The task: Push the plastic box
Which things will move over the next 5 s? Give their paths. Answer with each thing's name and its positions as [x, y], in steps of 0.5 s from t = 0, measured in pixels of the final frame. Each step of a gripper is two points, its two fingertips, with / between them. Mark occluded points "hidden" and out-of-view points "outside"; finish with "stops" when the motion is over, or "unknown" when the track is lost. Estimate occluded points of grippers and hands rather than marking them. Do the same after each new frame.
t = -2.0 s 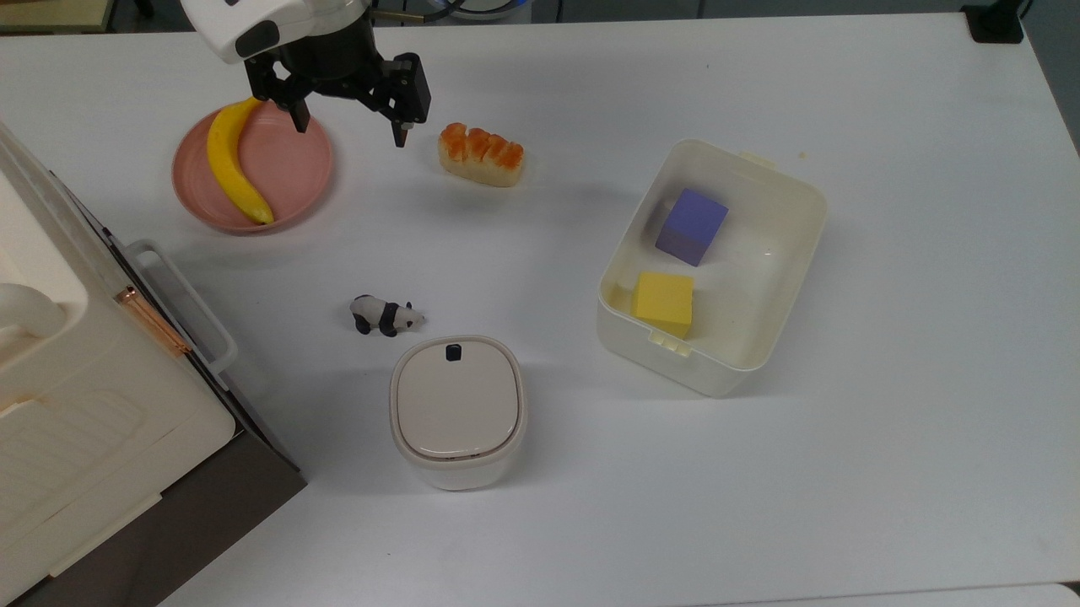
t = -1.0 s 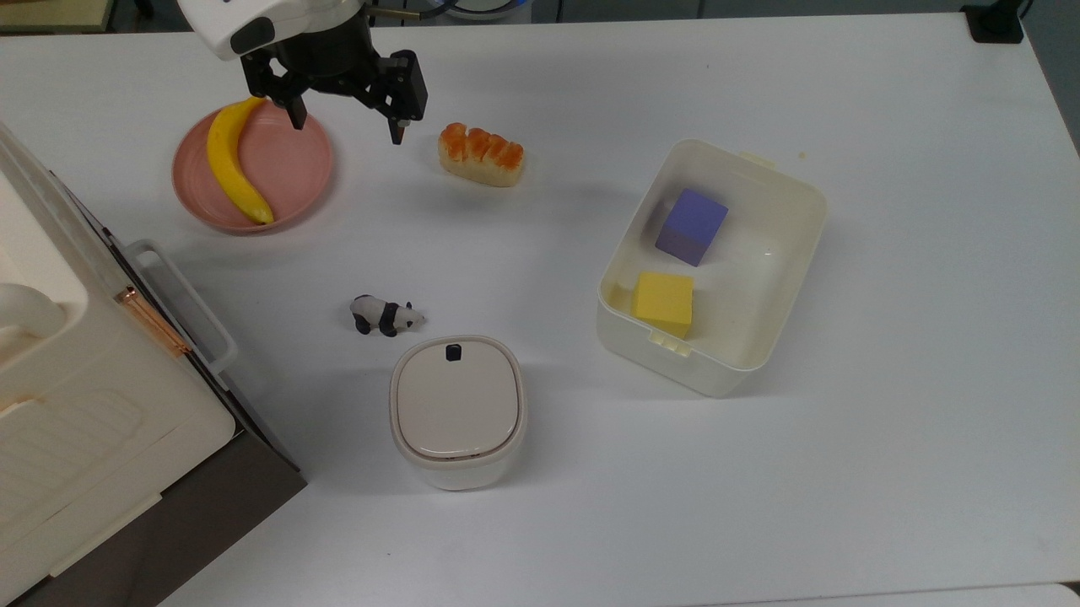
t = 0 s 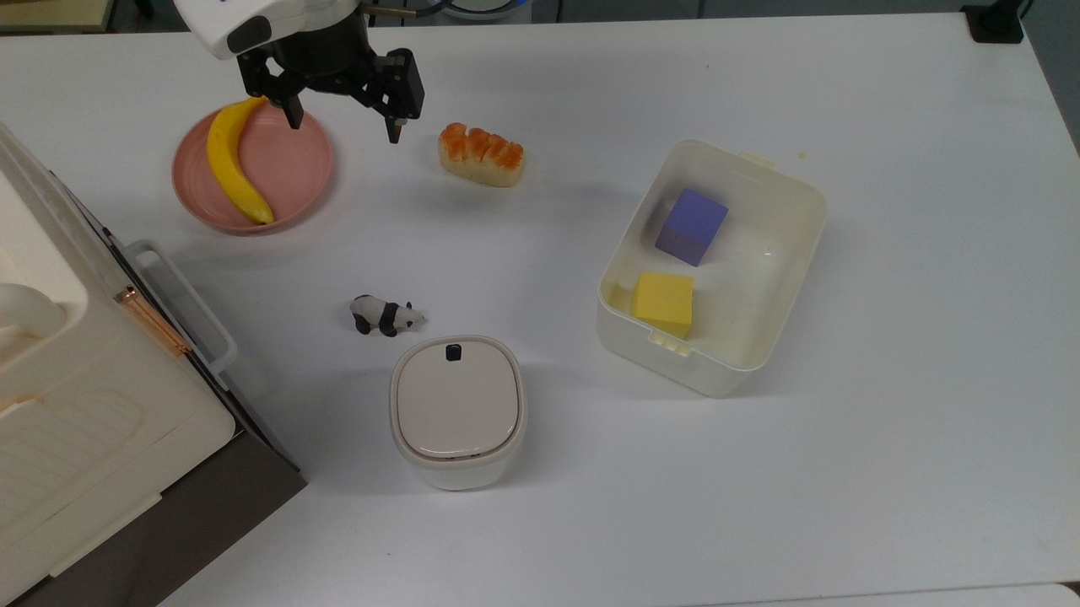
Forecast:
gripper: [301, 123]/[390, 137] [300, 123]/[389, 136] [298, 123]/[387, 136] [294, 116]/[383, 129] [289, 113]/[378, 127] [289, 112]/[377, 126] [289, 112]/[377, 126] [289, 113]/[378, 126] [298, 117]/[387, 129] [297, 116]/[387, 127] [352, 125]/[442, 129]

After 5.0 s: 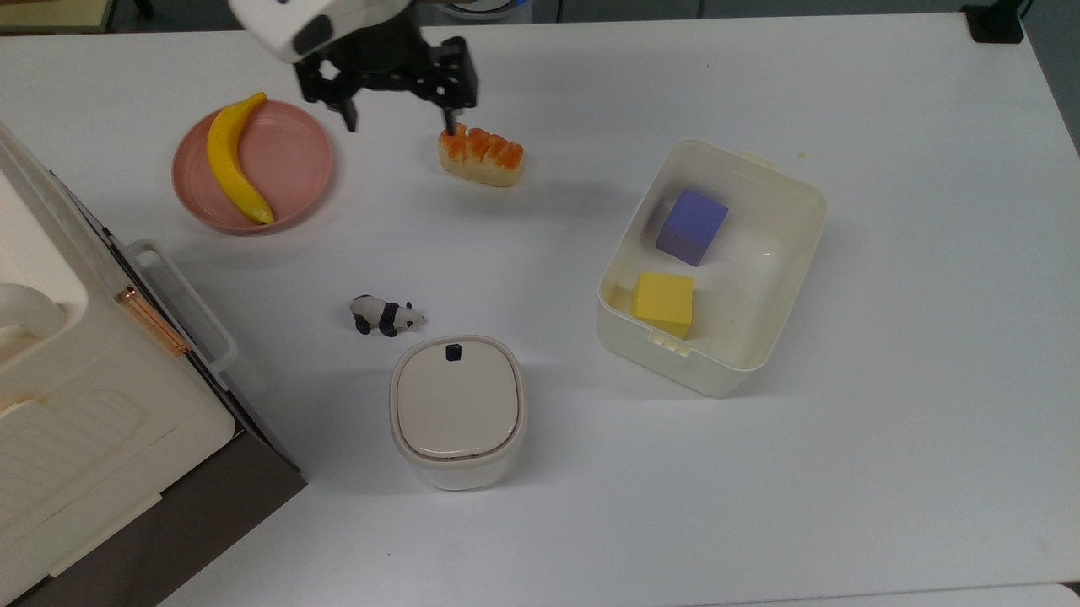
translucent plastic box: [712, 268] [712, 268] [712, 268] [712, 268] [712, 268] [689, 257] [663, 250] [661, 250] [661, 250] [661, 250] [687, 258]
purple cube: [692, 226] [692, 226] [692, 226] [692, 226] [692, 226] [666, 216] [644, 211] [643, 211] [643, 211] [643, 211] [657, 219]
yellow cube: [663, 303] [663, 303] [663, 303] [663, 303] [663, 303] [645, 294] [622, 290] [621, 290] [621, 290] [621, 290] [647, 300]
gripper: [357, 126]/[447, 129] [438, 153]/[528, 124] [548, 194]/[616, 144] [647, 267]/[693, 211] [649, 288]/[681, 229] [606, 259]/[632, 195] [576, 237]/[601, 172] [537, 203]/[571, 137] [506, 186]/[543, 121] [516, 225]/[540, 158] [576, 253]/[601, 190]

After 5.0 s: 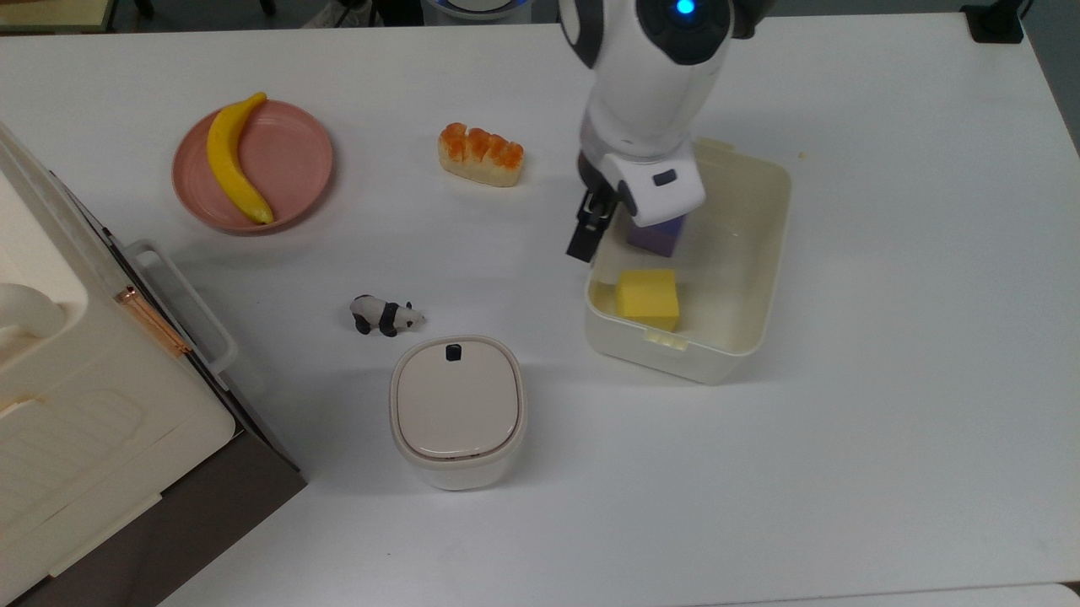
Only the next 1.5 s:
translucent plastic box: [688, 258] [725, 270] stops
purple cube: [658, 219] [706, 229] stops
yellow cube: [648, 300] [676, 306] stops
gripper: [580, 254]/[606, 191] [623, 255]/[660, 199] [500, 202]/[566, 157] [353, 131]/[444, 128]

